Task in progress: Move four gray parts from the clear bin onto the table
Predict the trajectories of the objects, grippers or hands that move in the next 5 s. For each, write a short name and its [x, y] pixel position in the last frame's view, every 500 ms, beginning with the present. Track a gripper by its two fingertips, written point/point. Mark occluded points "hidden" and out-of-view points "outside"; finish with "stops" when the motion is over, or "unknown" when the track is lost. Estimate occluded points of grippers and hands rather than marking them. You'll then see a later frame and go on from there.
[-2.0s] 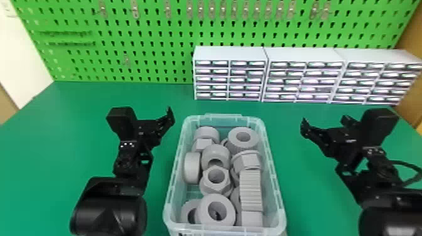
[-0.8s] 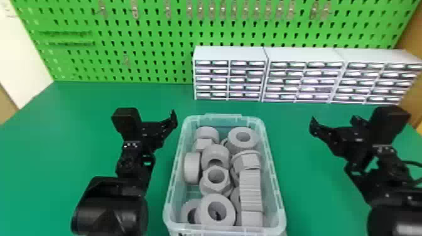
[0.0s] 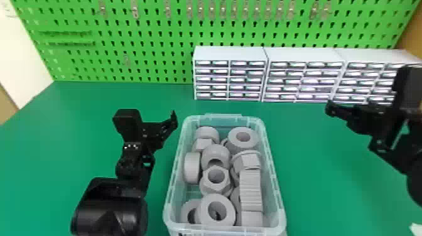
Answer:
robot's right gripper: [330, 101]/[368, 103] [322, 95]/[358, 97] [305, 94]/[339, 94] [282, 91]/[314, 89] [263, 98]/[293, 95] [250, 104]/[278, 100] [242, 109]/[269, 104] [231, 119]/[257, 113] [226, 126]/[250, 119] [226, 130]/[250, 123] [224, 134]/[248, 127]

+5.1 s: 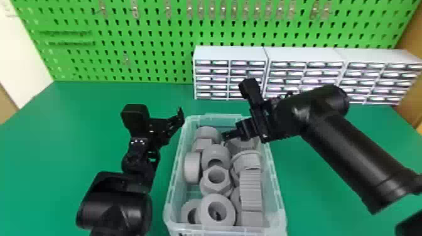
gray ribbed ring: [243, 141] [243, 141] [242, 141] [242, 141] [241, 142] [239, 137] [238, 127] [244, 120] [262, 121] [280, 121] [296, 126]
robot's right gripper: [223, 136]/[247, 128] [222, 141]/[245, 133] [224, 144]/[245, 136] [226, 147]/[239, 142] [228, 145]/[235, 143] [225, 141]/[232, 138] [220, 131]/[227, 128] [227, 116]/[234, 113] [244, 108]/[251, 106] [266, 111]/[274, 110] [284, 123]/[292, 123]

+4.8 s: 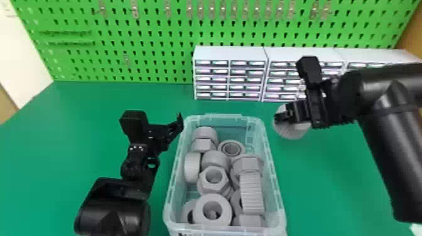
gray ribbed ring: [291, 121] [302, 134] [312, 147] [321, 159] [323, 164] [324, 168] stops
robot's right gripper: [277, 119]/[284, 119] [294, 130]/[302, 130] [302, 145]/[310, 145] [306, 155]/[315, 155] [308, 161]/[316, 161] [310, 164]/[318, 164] [308, 166]/[323, 166] [311, 154]/[329, 154] [298, 133]/[328, 131] [285, 115]/[317, 112] [266, 111]/[296, 105]

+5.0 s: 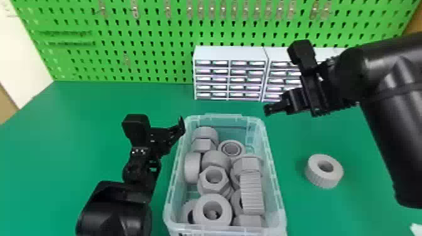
robot's left gripper: [149, 116]/[182, 117] [149, 117]/[181, 118] [146, 117]/[179, 118] [140, 113]/[173, 113] [137, 111]/[171, 111] [134, 108]/[168, 107] [132, 103]/[166, 102] [131, 100]/[166, 100] [131, 97]/[166, 97] [132, 95]/[166, 95] [131, 93]/[166, 93]
robot's right gripper: [266, 111]/[296, 105] [247, 117]/[275, 109] [235, 128]/[262, 117] [228, 135]/[254, 122] [220, 143]/[244, 128] [213, 152]/[237, 136] [209, 159]/[233, 142] [208, 167]/[230, 150] [210, 170]/[232, 153] [211, 173]/[232, 156] [212, 175]/[233, 158]

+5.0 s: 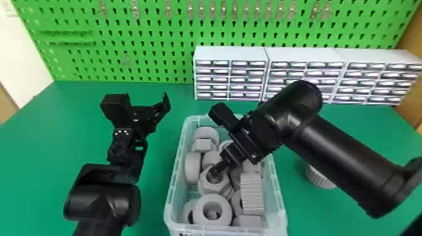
gray flanged hex nut: [214, 181] [215, 181] [217, 179] [217, 175] [216, 169] [217, 170] [217, 170] [217, 161] [220, 154] [225, 146] [234, 133]
gray ribbed wheel: [252, 193] [255, 194] [262, 194] [259, 194] [255, 193] stops
robot's right gripper: [212, 175]/[233, 158] [214, 176]/[231, 163] [220, 171]/[225, 167] [219, 164]/[222, 161] [217, 156]/[220, 154] [219, 160]/[222, 158] [219, 160]/[222, 158] [218, 151]/[220, 148] [220, 141]/[223, 139] [224, 133]/[227, 131] [236, 120]/[239, 118]

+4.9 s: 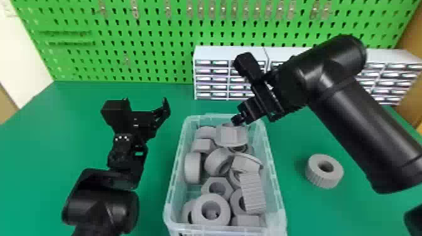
gray flanged hex nut: [231, 134] [245, 125] [261, 116] [280, 114] [298, 116] [301, 130] [302, 146] [299, 162] [294, 175] [292, 180] [291, 180]
robot's left gripper: [132, 98]/[166, 98] [132, 101]/[167, 101] [132, 106]/[167, 106] [134, 107]/[168, 107] [136, 109]/[170, 108] [138, 108]/[172, 107] stops
robot's right gripper: [233, 122]/[236, 120] [247, 111]/[250, 110] [267, 104]/[270, 103] [286, 101]/[289, 100] [306, 106]/[310, 105] [310, 120]/[314, 120] [309, 136]/[313, 136] [303, 151]/[307, 151] [299, 167]/[302, 167] [298, 172]/[302, 171] [295, 170]/[307, 168]

